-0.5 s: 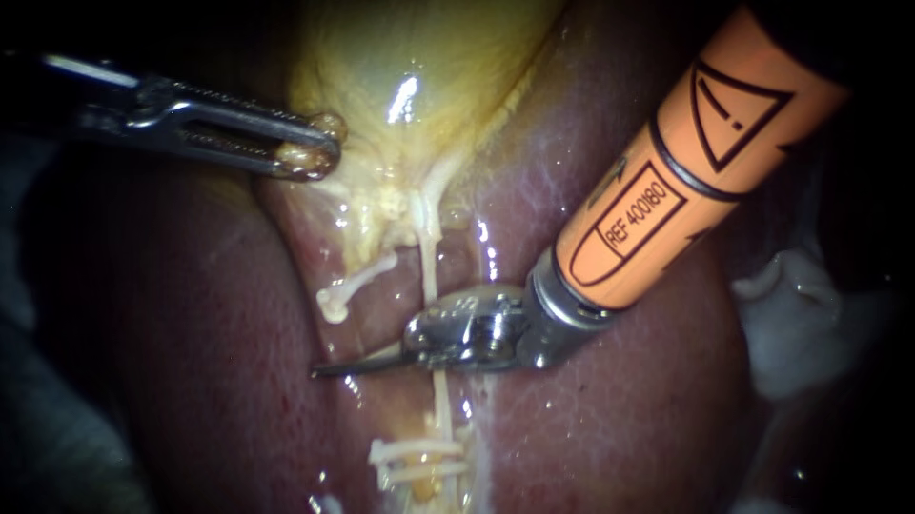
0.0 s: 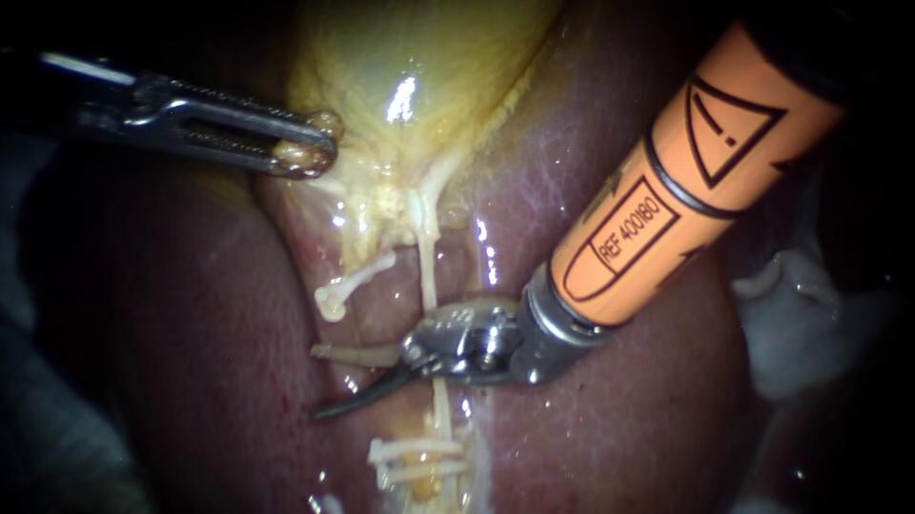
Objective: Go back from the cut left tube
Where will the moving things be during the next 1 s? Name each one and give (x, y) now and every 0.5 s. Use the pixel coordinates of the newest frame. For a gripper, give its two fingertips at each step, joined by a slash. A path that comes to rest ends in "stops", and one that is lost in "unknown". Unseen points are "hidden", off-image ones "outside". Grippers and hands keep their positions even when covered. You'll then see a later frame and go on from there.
right gripper (curved scissors): (312, 350)/(315, 417) (422, 341)/(425, 423) (530, 277)/(529, 363)

